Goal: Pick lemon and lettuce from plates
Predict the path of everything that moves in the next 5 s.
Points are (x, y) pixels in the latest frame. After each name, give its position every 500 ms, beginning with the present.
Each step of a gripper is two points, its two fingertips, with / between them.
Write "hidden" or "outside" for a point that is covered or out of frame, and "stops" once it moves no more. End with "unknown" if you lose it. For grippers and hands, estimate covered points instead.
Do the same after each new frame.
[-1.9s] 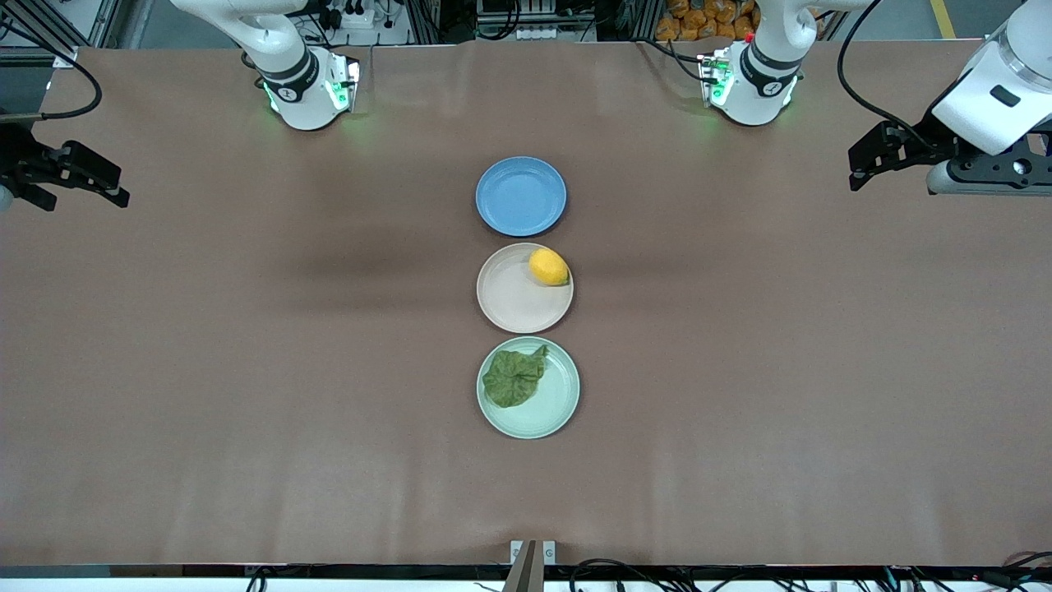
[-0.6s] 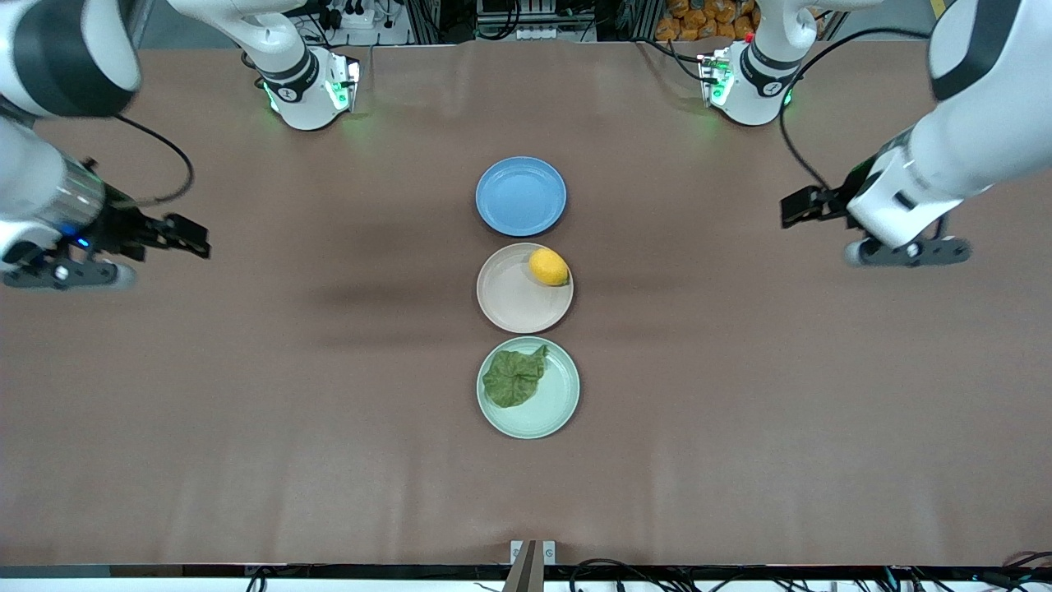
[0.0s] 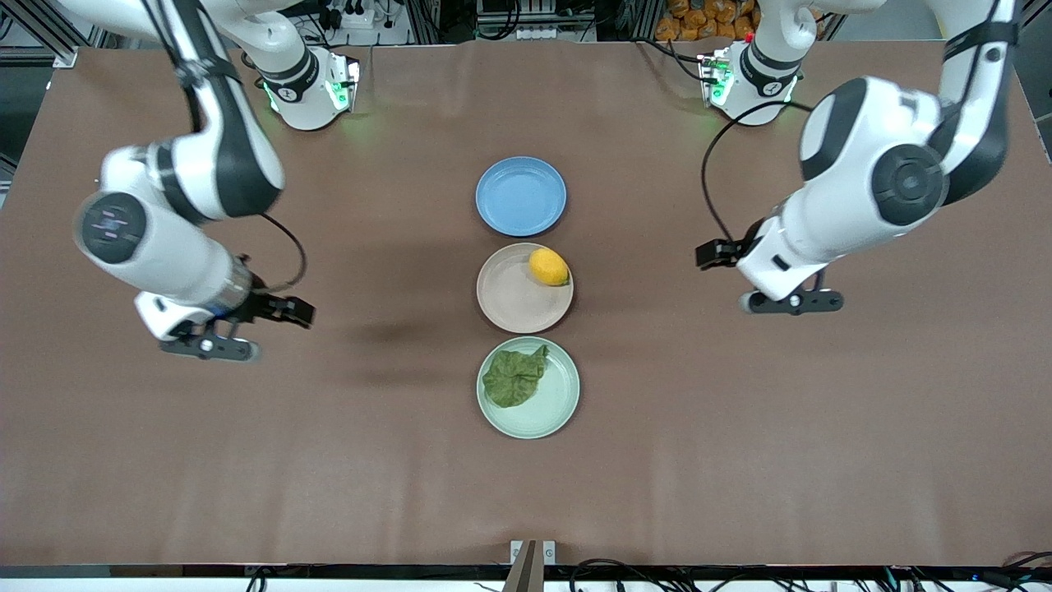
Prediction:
robot's left gripper: (705, 265)/(758, 264) (663, 287)/(713, 284) (621, 265)/(670, 258) (582, 268)/(626, 256) (554, 273)/(594, 256) (537, 280)/(575, 260) (529, 283)/(565, 263) (526, 276)/(557, 260) (524, 273)/(551, 258) (540, 282)/(568, 265) (601, 287)/(632, 272)
robot's right gripper: (253, 317)/(305, 322) (321, 333)/(367, 345) (362, 342)/(405, 360) (405, 349)/(440, 375) (456, 347)/(483, 380) (478, 362)/(492, 397) (486, 366)/(490, 402) (497, 361)/(492, 397) (502, 362)/(493, 398) (502, 371)/(496, 395) (503, 384)/(502, 385)

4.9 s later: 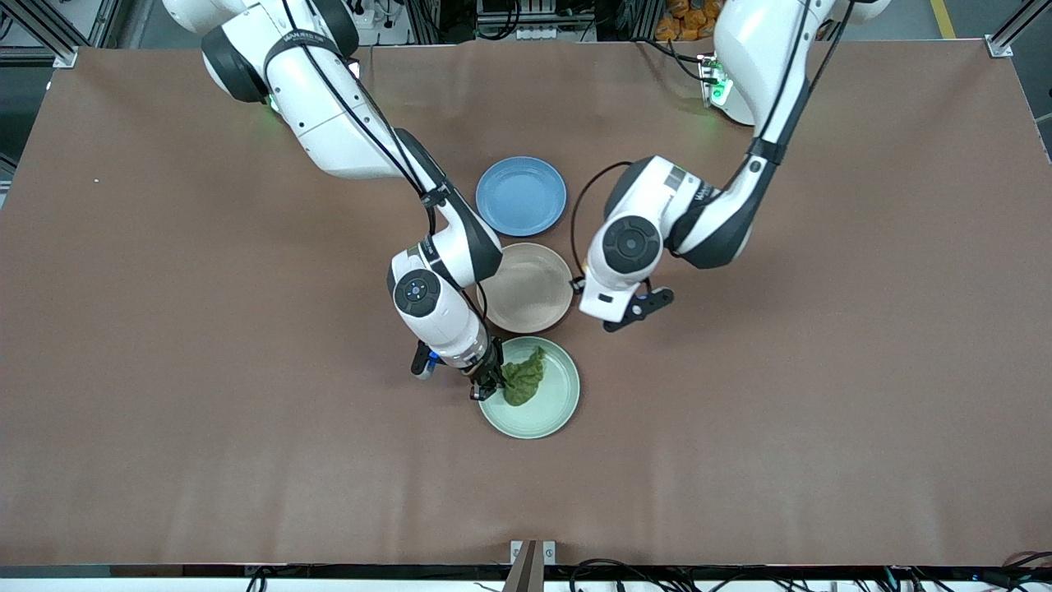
yellow lemon: hidden (689, 291) (720, 290) (753, 304) (763, 314) (765, 321) stops
green lettuce leaf: (518, 377) (514, 377) (501, 358) (423, 331) (349, 308) (293, 292) (279, 297) (287, 307) (293, 315) stops
robot's left gripper: (589, 284)/(619, 269) (658, 303)/(690, 290) (706, 300)/(740, 291) (745, 314)/(778, 307) (750, 326)/(784, 321) (748, 328)/(792, 322) (759, 338)/(806, 332) (774, 329)/(827, 323) (788, 301)/(846, 296) (824, 274)/(888, 268) (848, 252)/(915, 246)
robot's right gripper: (502, 384)/(502, 385) (502, 380)/(501, 382) (488, 363)/(488, 365) (406, 337)/(407, 339) (321, 307)/(322, 308) (279, 305)/(281, 306) (267, 309)/(269, 309) (284, 318)/(286, 318) (288, 326)/(304, 327) (258, 328)/(301, 331) (239, 325)/(287, 328)

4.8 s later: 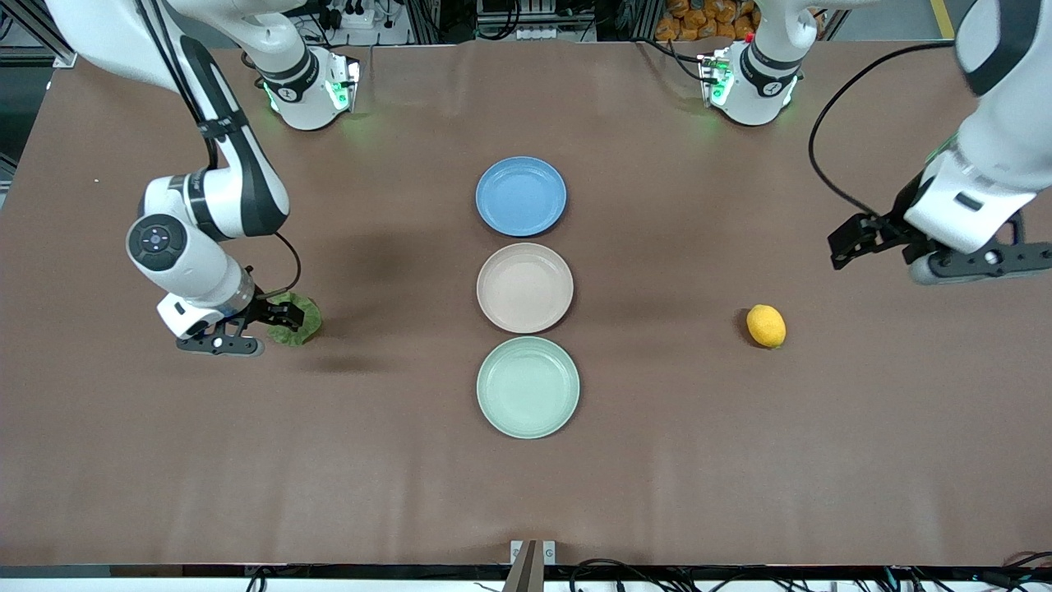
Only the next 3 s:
robot's left gripper: (838, 264)/(903, 258) (860, 243)/(927, 237) (860, 240)/(928, 235) (864, 228)/(934, 226) (856, 226)/(926, 226) stops
robot's right gripper: (246, 325)/(293, 327) (217, 322)/(270, 325) (171, 299)/(231, 302) (110, 277)/(178, 278) (85, 254)/(156, 256) (92, 247)/(159, 248) (86, 238)/(154, 239)

